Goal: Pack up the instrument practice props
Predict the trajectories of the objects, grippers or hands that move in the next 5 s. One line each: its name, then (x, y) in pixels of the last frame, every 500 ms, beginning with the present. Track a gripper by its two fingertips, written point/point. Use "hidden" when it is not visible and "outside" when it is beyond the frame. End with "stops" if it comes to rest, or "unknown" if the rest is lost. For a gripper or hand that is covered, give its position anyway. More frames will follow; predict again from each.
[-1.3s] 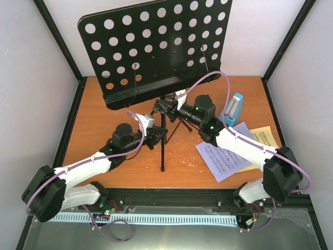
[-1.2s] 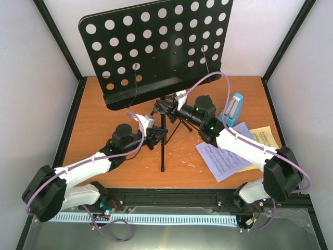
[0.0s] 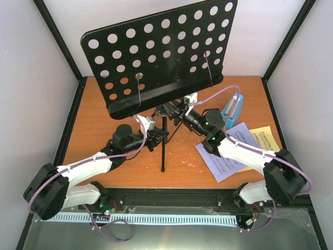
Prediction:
black folding music stand: (159, 85) (158, 84) (156, 83) (160, 82) (167, 88) (170, 98) (172, 110) (174, 121) (175, 127) stops
robot's left gripper: (167, 131)/(168, 133) (167, 131)/(168, 133) (165, 130)/(167, 132) (167, 128)/(168, 129) (171, 130)/(172, 131) (173, 134)/(174, 134) (172, 136)/(174, 135) (169, 141)/(170, 140) (166, 142)/(167, 142) (161, 132)/(173, 131) (152, 149)/(164, 149)
robot's right gripper: (161, 102)/(167, 95) (160, 97)/(163, 94) (158, 98)/(160, 95) (159, 97)/(162, 94) (166, 93)/(169, 92) (168, 100)/(172, 100) (170, 105)/(174, 105) (170, 115)/(173, 115) (170, 118)/(171, 118) (163, 112)/(177, 111) (172, 133)/(186, 134)

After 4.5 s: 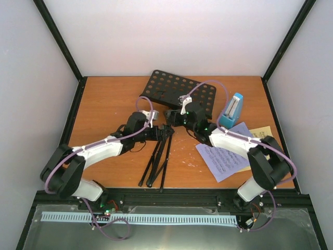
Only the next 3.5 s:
robot's left gripper: (161, 131)/(173, 131) (152, 150)/(164, 150) (150, 157)/(163, 156) (151, 162)/(163, 161) (160, 165)/(171, 165) (166, 163)/(177, 164) (165, 148)/(178, 151) (138, 92)/(152, 92)
robot's right gripper: (163, 112)/(177, 111) (172, 134)/(186, 136) (163, 151)/(176, 155) (160, 149)/(173, 155) (158, 147)/(170, 152) (164, 149)/(173, 151) (172, 139)/(189, 142) (221, 101)/(240, 106)

